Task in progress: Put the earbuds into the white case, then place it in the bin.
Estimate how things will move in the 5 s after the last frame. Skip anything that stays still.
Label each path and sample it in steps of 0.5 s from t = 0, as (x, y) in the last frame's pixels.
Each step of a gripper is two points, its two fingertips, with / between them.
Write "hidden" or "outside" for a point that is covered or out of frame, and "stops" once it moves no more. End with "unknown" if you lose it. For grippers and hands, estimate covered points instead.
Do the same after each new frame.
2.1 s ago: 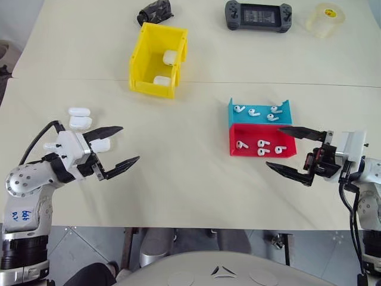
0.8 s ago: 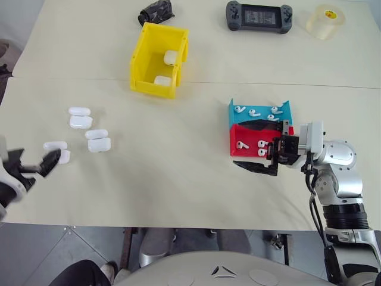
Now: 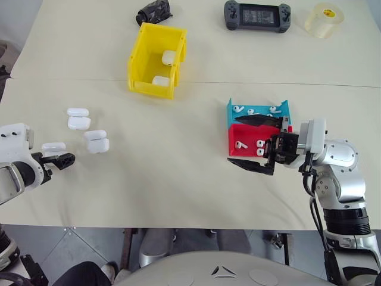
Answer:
white earbud charging case: (55, 153) (55, 153) (75, 148) (145, 149) (210, 165) (223, 172) (213, 172) (211, 167) (211, 166) (211, 165) (211, 163)
white earbud: hidden hidden hidden (282, 151) (280, 150) (279, 149) (283, 152) (283, 152) (283, 152) (283, 151) (272, 141)
left gripper: (42, 154)/(75, 157) (43, 153)/(74, 157) (64, 147)/(92, 157) (140, 138)/(158, 164) (210, 149)/(217, 183) (228, 153)/(230, 192) (218, 155)/(221, 190) (214, 151)/(220, 185) (213, 149)/(220, 184) (213, 148)/(220, 183) (211, 146)/(219, 181)
right gripper: (235, 119)/(227, 159) (235, 118)/(226, 158) (246, 117)/(236, 155) (286, 124)/(270, 158) (321, 139)/(301, 169) (309, 136)/(298, 168) (283, 133)/(281, 162) (278, 146)/(279, 159) (277, 147)/(279, 158) (277, 148)/(278, 156) (267, 136)/(267, 146)

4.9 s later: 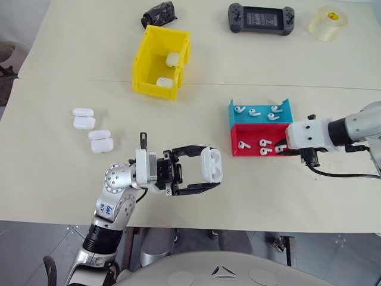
white earbud charging case: (212, 165) (205, 153) (208, 144) (207, 141) (208, 142) (209, 145) (210, 148) (199, 149) (191, 153) (197, 163) (203, 162)
white earbud: (280, 148) (240, 110) (224, 114) (218, 124) (216, 131) (216, 135) (216, 138) (204, 140) (195, 145) (202, 155) (209, 154)
left gripper: (213, 148)/(220, 183) (204, 136)/(215, 172) (205, 128)/(218, 164) (204, 126)/(218, 162) (205, 128)/(219, 164) (206, 131)/(219, 167) (207, 133)/(220, 170) (197, 135)/(210, 169) (189, 139)/(202, 172) (196, 146)/(208, 181) (203, 145)/(213, 181)
right gripper: (274, 145)/(276, 154) (238, 102)/(232, 115) (221, 105)/(214, 117) (216, 116)/(209, 127) (214, 121)/(207, 134) (214, 125)/(208, 138) (214, 129)/(208, 142) (246, 122)/(230, 149) (278, 126)/(259, 159) (281, 110)/(269, 140) (260, 95)/(250, 121)

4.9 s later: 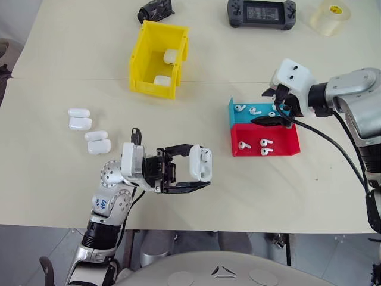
white earbud charging case: (201, 163) (215, 156) (216, 154) (215, 152) (213, 148) (212, 142) (214, 139) (213, 135) (212, 131) (211, 136) (214, 148)
white earbud: (206, 155) (219, 148) (220, 146) (219, 144) (217, 140) (215, 134) (217, 130) (217, 127) (216, 123) (216, 129) hidden
white earbud: (254, 111) (252, 114) (252, 110) (252, 110) (255, 102) (246, 111) (224, 129) (218, 134) (216, 137) (216, 143) hidden
left gripper: (200, 146)/(211, 182) (214, 140)/(224, 175) (214, 138)/(226, 173) (213, 136)/(225, 172) (210, 133)/(223, 168) (209, 127)/(222, 163) (211, 125)/(223, 161) (210, 122)/(223, 156) (208, 119)/(222, 152) (209, 124)/(216, 153) (212, 135)/(217, 161)
right gripper: (261, 95)/(251, 121) (257, 97)/(249, 121) (250, 102)/(248, 114) (250, 104)/(248, 113) (253, 97)/(250, 107) (245, 104)/(239, 115) (224, 121)/(217, 131) (221, 127)/(211, 146) (223, 130)/(208, 161) (224, 127)/(217, 142) (206, 127)/(204, 132)

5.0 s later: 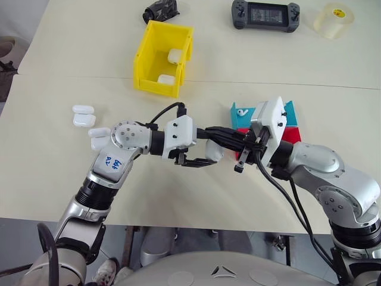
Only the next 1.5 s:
white earbud charging case: (214, 148) (190, 105) (175, 65) (168, 51)
left gripper: (212, 135)/(217, 161) (183, 97)/(199, 118) (166, 62)/(186, 75) (159, 42)/(182, 53)
right gripper: (206, 127)/(204, 132) (254, 128)/(249, 136) (283, 121)/(265, 141) (291, 114)/(262, 144)

